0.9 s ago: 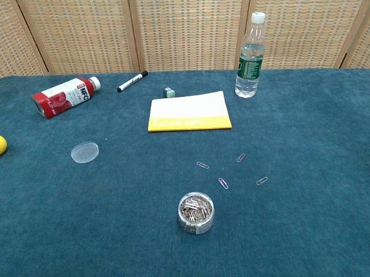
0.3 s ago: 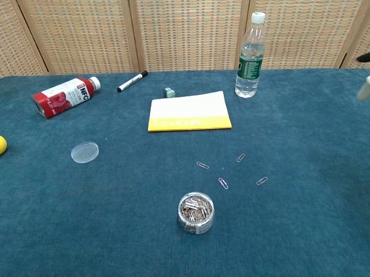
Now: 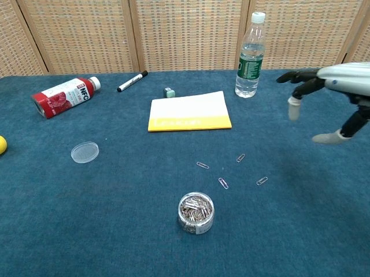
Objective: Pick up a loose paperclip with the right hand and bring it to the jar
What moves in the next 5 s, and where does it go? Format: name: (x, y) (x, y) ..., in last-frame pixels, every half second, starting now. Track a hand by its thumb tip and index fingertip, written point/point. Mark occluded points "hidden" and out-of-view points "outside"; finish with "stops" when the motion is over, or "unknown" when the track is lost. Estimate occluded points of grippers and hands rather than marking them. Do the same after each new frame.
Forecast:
silver paperclip: (262, 181) (262, 181) (262, 181) (262, 181) (262, 180) (263, 179) (262, 174) (251, 163) (228, 164) (192, 184) (190, 190)
right robot hand: (313, 139)/(294, 119) (272, 163)/(264, 153) (268, 175)/(261, 167) (260, 183)/(256, 177) (257, 184)/(254, 180) (258, 184)/(256, 182) (258, 180)/(255, 180) (248, 169)/(245, 169) (225, 171)/(222, 171) (188, 193)/(186, 193) (186, 199)/(184, 199)

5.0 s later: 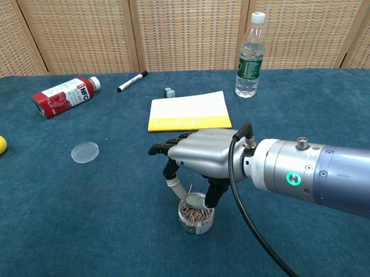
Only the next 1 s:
silver paperclip: (190, 190) (191, 194) (196, 205)
right robot hand: (186, 199)/(184, 199) (190, 204)/(187, 203) (208, 192)/(191, 177)

